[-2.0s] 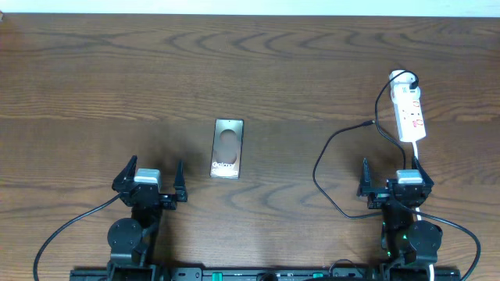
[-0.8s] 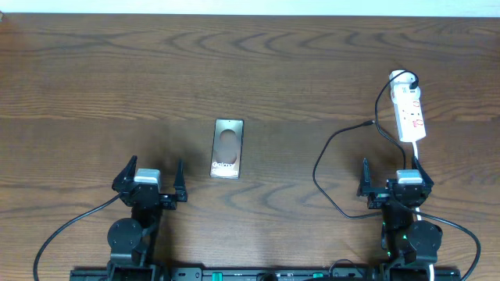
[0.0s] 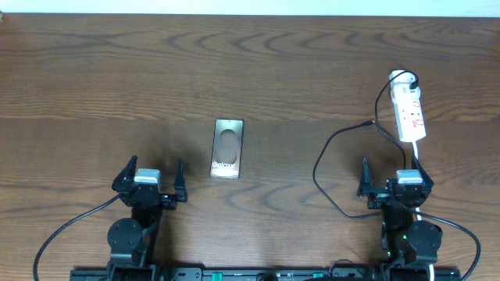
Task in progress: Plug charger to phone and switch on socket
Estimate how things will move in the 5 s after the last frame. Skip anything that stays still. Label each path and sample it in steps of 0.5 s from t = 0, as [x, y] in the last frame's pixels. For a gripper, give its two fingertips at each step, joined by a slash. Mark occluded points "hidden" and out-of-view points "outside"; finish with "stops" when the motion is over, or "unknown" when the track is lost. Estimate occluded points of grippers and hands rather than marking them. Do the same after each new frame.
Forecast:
robot's left gripper: [137, 157]/[179, 162] [137, 157]/[179, 162] [137, 157]/[180, 162] [140, 157]/[182, 162] [149, 156]/[189, 164] [150, 146]/[192, 155] [167, 130]/[207, 138] [187, 107]/[229, 113] [192, 110]/[231, 117] [202, 125]/[237, 130] [208, 133]/[243, 137]

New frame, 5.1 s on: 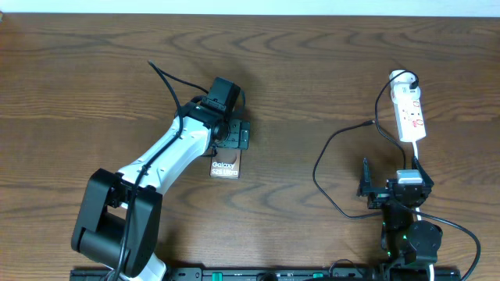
robot's left gripper: [208, 134]/[243, 137] [213, 137]/[247, 142] [212, 132]/[246, 137] [211, 138]/[244, 142] [212, 145]/[245, 150] [217, 148]/[251, 154] [217, 148]/[251, 152] [219, 148]/[249, 151] stops

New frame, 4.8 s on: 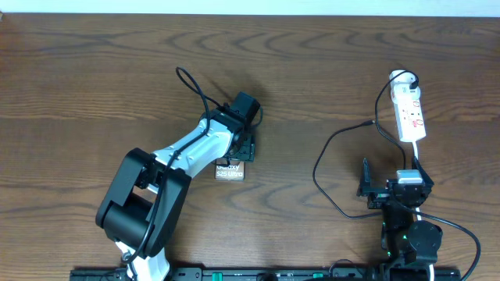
Galaxy smartphone: [230, 150] [230, 145] [230, 143] [235, 141] [241, 140] [246, 139] [248, 134] [256, 126] [255, 116] stops
robot's left gripper: [219, 149]/[245, 152] [218, 144]/[246, 147] [216, 141]/[245, 143] [220, 137]/[250, 135] [232, 144]/[261, 139] [231, 143]/[257, 133] [236, 138]/[262, 127] [255, 131]/[277, 120] [245, 123]/[262, 105] [245, 122]/[259, 101] [246, 120]/[260, 100]

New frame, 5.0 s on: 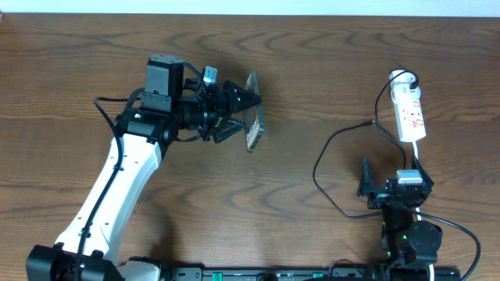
Galaxy smartphone: [254, 112] [254, 108] [254, 106] [255, 102] stops
robot's left gripper: [246, 120]/[260, 100] [247, 115]/[260, 95] [247, 115]/[261, 96] [249, 108]/[262, 90] stops
robot's right gripper: [365, 160]/[410, 158] [365, 160]/[410, 158] [365, 160]/[410, 158] [362, 159]/[405, 158] [340, 169]/[354, 165] [341, 176]/[366, 168] [330, 179]/[355, 163] [289, 161]/[315, 143] [241, 161]/[277, 143] [241, 140]/[280, 129] [239, 130]/[276, 122]

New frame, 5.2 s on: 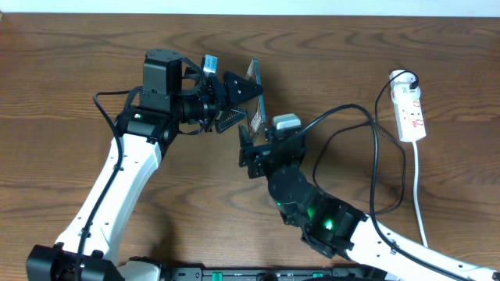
Galaxy smartphone: [255, 100] [255, 100] [255, 99] [258, 99] [273, 104] [278, 123] [283, 142] [291, 140] [280, 126] [272, 125] [273, 123]
robot's left gripper: [249, 108]/[261, 89] [249, 108]/[262, 89] [249, 108]/[261, 89] [248, 109]/[262, 87] [248, 100]/[265, 81] [205, 113]/[232, 101] [142, 143]/[183, 132] [140, 153]/[180, 139] [172, 151]/[204, 139] [206, 141]/[222, 132] [213, 146]/[223, 133]
robot's right gripper: [242, 125]/[277, 118] [251, 118]/[270, 115] [255, 116]/[262, 115] [260, 115]/[260, 115] [279, 118]/[279, 118] [337, 140]/[337, 140] [322, 163]/[322, 163] [314, 151]/[314, 151] [306, 136]/[306, 136] [297, 133]/[297, 133] [298, 132]/[298, 132]

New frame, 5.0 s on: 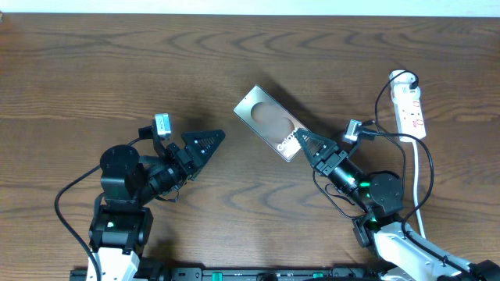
Galaxy smartphone: [273, 123] [273, 123] [266, 124] [264, 124] [261, 123] [260, 121] [258, 120] [256, 121] [241, 124] [225, 129] [228, 132]
robot's left gripper: [213, 146]/[223, 133] [238, 138]/[246, 125] [252, 126]/[258, 114] [257, 120]/[259, 107] [258, 120]/[259, 108] [261, 122]/[262, 111] [261, 119]/[262, 115] [261, 117]/[261, 116] [238, 117]/[238, 116] [227, 126]/[227, 125] [229, 128]/[229, 127]
robot's right gripper: [298, 132]/[298, 132] [298, 132]/[298, 132] [292, 134]/[292, 134] [282, 139]/[282, 139] [287, 134]/[287, 134] [284, 134]/[284, 134] [282, 132]/[282, 132] [281, 132]/[281, 134] [270, 141]/[277, 139] [269, 148]/[289, 147] [313, 136]/[344, 146]

